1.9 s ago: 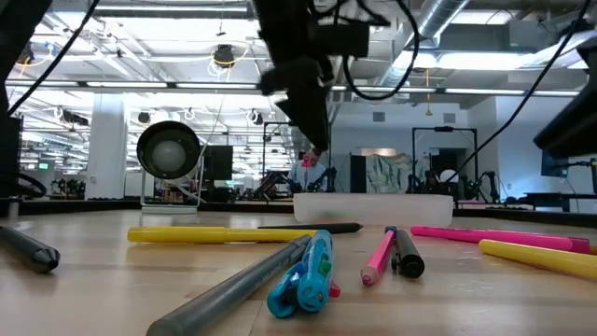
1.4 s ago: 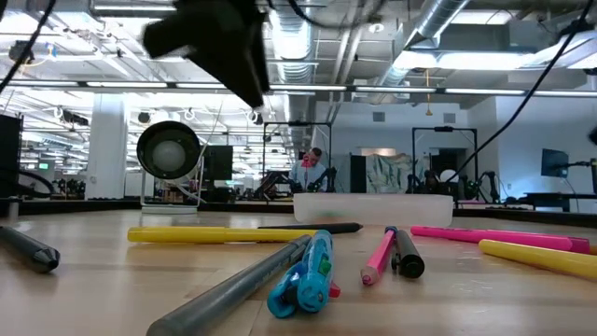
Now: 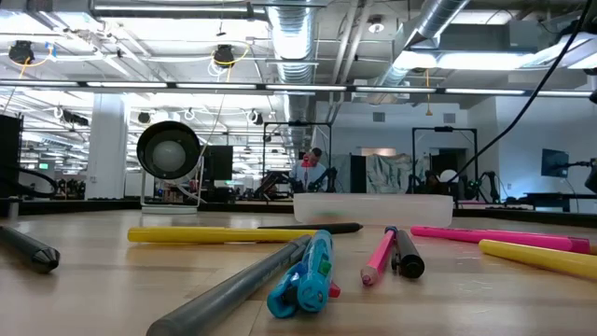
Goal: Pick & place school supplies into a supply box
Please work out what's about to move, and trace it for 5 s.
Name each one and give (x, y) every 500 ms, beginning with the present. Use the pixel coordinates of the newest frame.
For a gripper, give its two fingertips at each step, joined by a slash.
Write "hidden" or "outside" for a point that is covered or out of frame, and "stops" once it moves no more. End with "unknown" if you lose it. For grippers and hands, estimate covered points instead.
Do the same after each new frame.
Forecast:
yellow wooden pencil: (593, 249) (593, 249) (594, 249) (595, 249) (554, 244) (526, 233) (497, 200) (466, 172) (429, 162) (392, 153) (362, 151)
yellow marker: (543, 259) (543, 259) (543, 259) (543, 259) (511, 263) stops
pink highlighter: (502, 239) (502, 239) (502, 239) (502, 239) (487, 243) stops
robot's left gripper: outside outside outside outside outside (267, 13)/(240, 21) (255, 33)/(235, 47) (238, 61)/(219, 79) (230, 59)/(213, 78) (224, 58)/(206, 76) (217, 65)/(199, 83)
robot's right gripper: outside outside outside outside outside (594, 252)/(594, 252) (537, 234)/(537, 234) (487, 173)/(487, 173) (450, 166)/(450, 166) (413, 125)/(414, 125) (383, 155)/(383, 155)

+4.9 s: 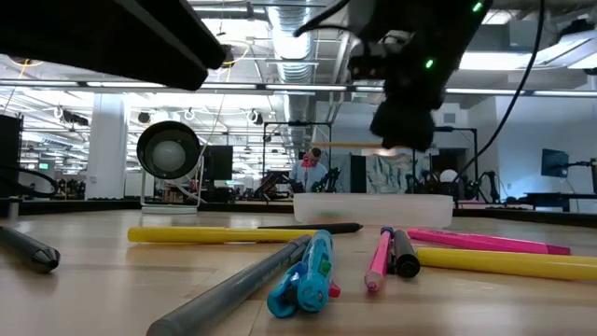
yellow wooden pencil: (362, 146) (362, 175) hidden hidden hidden hidden hidden hidden hidden hidden hidden
yellow marker: (224, 235) (224, 235) (224, 235) (224, 235) (226, 235) (230, 234) (234, 233) (204, 226) (165, 217) (150, 204) (173, 180)
slim black pen: (295, 230) (295, 230) (295, 230) (295, 230) (296, 230) (300, 230) (303, 230) (308, 230) (313, 230) stops
robot's left gripper: (222, 60)/(204, 79) (207, 64)/(189, 82) (208, 64)/(190, 82) (204, 78)/(187, 97) (209, 173)/(199, 192) (251, 227)/(244, 240) (246, 241)/(240, 248) (216, 247)/(215, 248) (142, 231)/(141, 232) (141, 212)/(140, 214) (158, 191)/(158, 193)
robot's right gripper: (385, 146)/(385, 146) (386, 181)/(386, 181) (385, 186)/(386, 182) (381, 169)/(385, 160) (421, 63)/(421, 59) outside/(546, 4) outside outside outside outside outside/(568, 19)

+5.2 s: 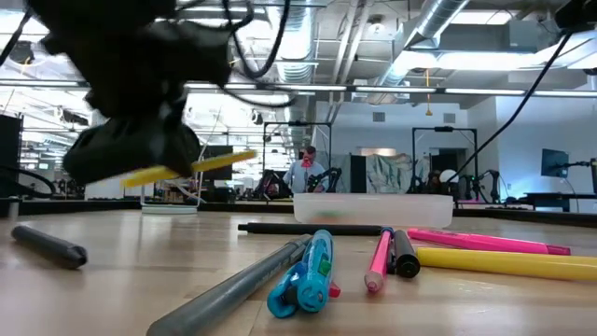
yellow marker: (188, 168) (291, 150) (351, 148) hidden hidden hidden hidden hidden hidden hidden hidden
yellow marker: (511, 263) (511, 263) (511, 263) (511, 263) (511, 263) (511, 263) (511, 263) (511, 264) (510, 266) (510, 268) (540, 267)
robot's left gripper: (187, 171)/(187, 173) (289, 145)/(289, 147) (360, 149)/(361, 150) (364, 151)/(368, 154) (364, 151)/(368, 155) (324, 145)/(321, 152) outside outside outside stops
robot's right gripper: (595, 12)/(565, 20) outside/(569, 18) outside/(568, 20) outside/(568, 21) outside/(568, 21) outside (588, 186)/(544, 176) (592, 232)/(545, 215) (593, 239)/(545, 222) outside/(551, 288) outside

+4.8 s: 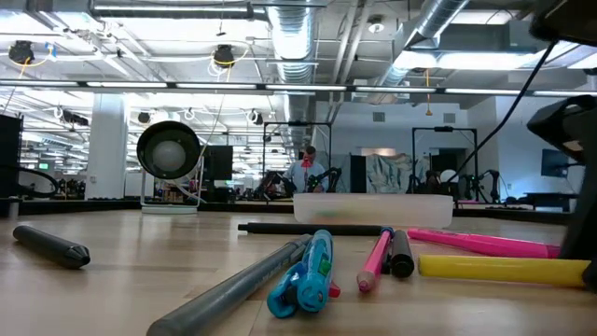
yellow marker: (512, 270) (581, 263) hidden (578, 245) (571, 247) (571, 247) (571, 246) (571, 245) (560, 248) (551, 249) (552, 251)

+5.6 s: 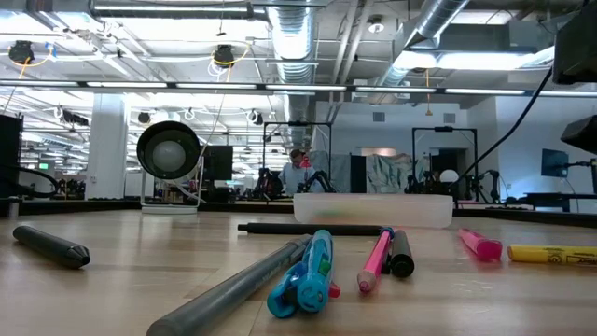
yellow marker: (553, 255) (554, 234) (541, 242) (541, 242) (541, 242) (541, 242) (541, 242) (540, 242) (538, 242) (547, 245) (548, 249)
pink highlighter: (480, 245) (469, 244) (424, 242) stops
pink pen: (375, 259) (372, 259) (358, 259) stops
robot's right gripper: outside outside (549, 210)/(549, 210) (593, 50)/(593, 50) (565, 101)/(565, 101) (555, 208)/(551, 207) (592, 228)/(544, 213) outside/(570, 259) outside outside (586, 216)/(577, 214)

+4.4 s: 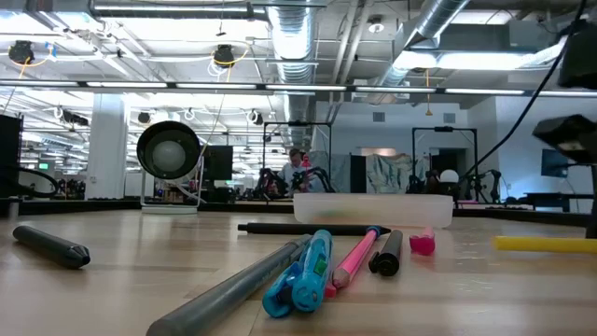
yellow marker: (547, 245) (548, 249) (548, 249) (548, 249) (560, 252) (547, 246) (477, 236) (466, 234) (473, 234) (481, 232) (489, 231)
robot's left gripper: outside outside (126, 11)/(118, 14) (125, 55)/(118, 60) (126, 55)/(119, 61) (126, 58)/(120, 63) (126, 58)/(120, 63) (126, 58)/(120, 63) (122, 64)/(115, 70) stops
robot's right gripper: outside (578, 213)/(576, 213) outside outside outside (572, 253)/(572, 253) (495, 190)/(494, 190) (462, 149)/(461, 147) (455, 224)/(454, 217) (437, 218)/(439, 213) (456, 245)/(459, 238)

